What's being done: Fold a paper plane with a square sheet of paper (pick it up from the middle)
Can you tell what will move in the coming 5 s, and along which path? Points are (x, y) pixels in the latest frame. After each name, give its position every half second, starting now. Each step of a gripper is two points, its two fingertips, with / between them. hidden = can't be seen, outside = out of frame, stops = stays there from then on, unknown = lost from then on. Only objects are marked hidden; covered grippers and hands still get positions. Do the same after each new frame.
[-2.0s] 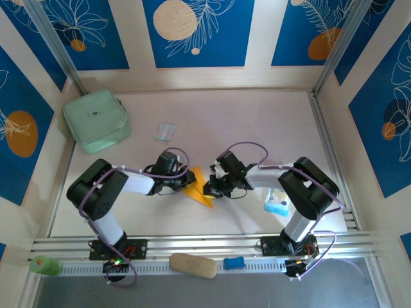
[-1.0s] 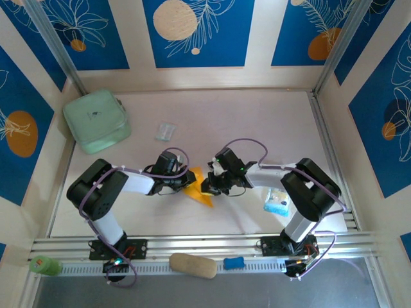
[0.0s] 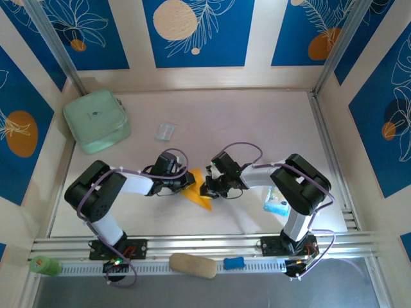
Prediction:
robot's left gripper: (195, 181)/(195, 181) (196, 179)/(196, 179) (195, 187)/(195, 187) (186, 177)/(186, 177) (176, 167)/(176, 167) (192, 174)/(192, 174) (192, 178)/(192, 178) stops
robot's right gripper: (201, 195)/(202, 196) (202, 197)/(202, 197) (202, 198)/(202, 198) (202, 198)/(202, 198) (203, 199)/(203, 199) (205, 199)/(205, 199) (202, 194)/(202, 194) (204, 197)/(204, 197) (199, 191)/(199, 191) (199, 196)/(199, 196) (209, 210)/(209, 210)

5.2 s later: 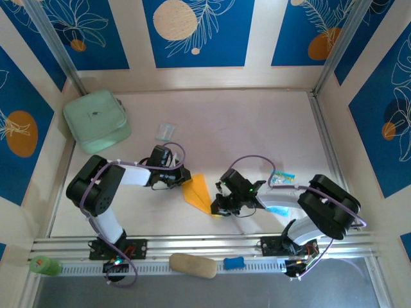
robot's right gripper: (212, 213)/(212, 213) (206, 208)/(206, 208) (210, 208)/(210, 208) (201, 203)/(201, 203) (198, 197)/(198, 197) (198, 197)/(198, 197) (212, 210)/(213, 210) (211, 210)/(216, 212) (210, 212)/(215, 213) (206, 208)/(210, 209) (206, 206)/(210, 207)

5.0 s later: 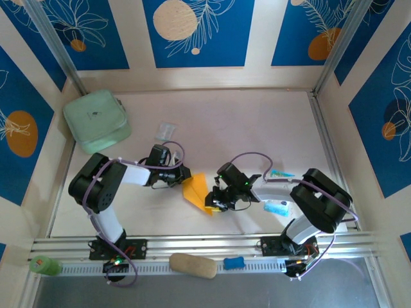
orange folded paper: (197, 191) (196, 191) (196, 189) (216, 178) (233, 167) (217, 176) (206, 179) stops
robot's left gripper: (192, 177)/(192, 177) (192, 177)/(192, 177) (188, 178)/(190, 176) (181, 169)/(185, 168) (169, 167)/(173, 165) (154, 170)/(160, 168) (151, 171)/(157, 168) (155, 171)/(161, 168) (158, 175)/(164, 172) (159, 174)/(164, 173) (163, 175)/(166, 174)
robot's right gripper: (206, 206)/(210, 207) (205, 203)/(209, 205) (208, 202)/(208, 203) (223, 186)/(223, 186) (240, 180)/(240, 180) (228, 187)/(228, 186) (206, 195)/(213, 192) (210, 180)/(218, 181) (208, 179)/(215, 181) (225, 182)/(228, 184) (206, 179)/(207, 179)

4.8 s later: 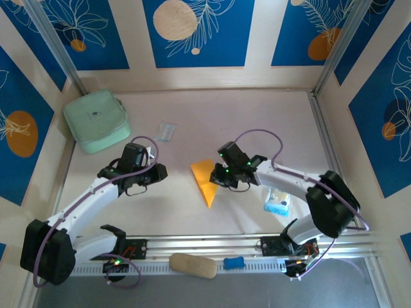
orange folded paper: (205, 180) (205, 182) (193, 189) stops
robot's left gripper: (162, 174)/(166, 173) (164, 177)/(166, 176) (169, 177)/(170, 177) (183, 177)/(183, 177) (190, 176)/(190, 176) (189, 182)/(189, 182) stops
robot's right gripper: (213, 180)/(215, 181) (208, 189)/(208, 189) (192, 192)/(192, 193) (199, 181)/(199, 182) (205, 179)/(209, 181) (205, 182)/(211, 186) (202, 189)/(208, 192) (203, 191)/(209, 195) (201, 182)/(205, 185) (198, 179)/(203, 181) (196, 179)/(200, 181)

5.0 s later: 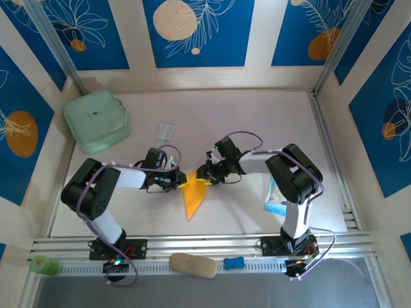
orange folded paper: (194, 192) (193, 191) (198, 189) (203, 186) stops
robot's left gripper: (188, 183)/(188, 183) (188, 183)/(188, 183) (184, 173)/(187, 172) (187, 176)/(189, 176) (199, 194)/(205, 199) (195, 196)/(201, 201) (195, 188)/(204, 196) (195, 192)/(202, 199) (196, 192)/(201, 197) stops
robot's right gripper: (196, 179)/(200, 181) (198, 181)/(199, 182) (207, 179)/(207, 179) (214, 179)/(214, 179) stops

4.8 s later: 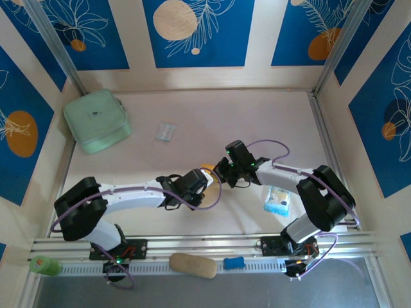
orange folded paper: (202, 183) (202, 183) (205, 184) (211, 185) (211, 185) (209, 184) (205, 184) stops
robot's right gripper: (213, 176)/(213, 176) (214, 176)/(214, 176) (212, 172)/(216, 176) (218, 170)/(224, 175) (217, 169)/(223, 175) (213, 170)/(220, 177) (208, 173)/(215, 179) (211, 176)/(211, 176) stops

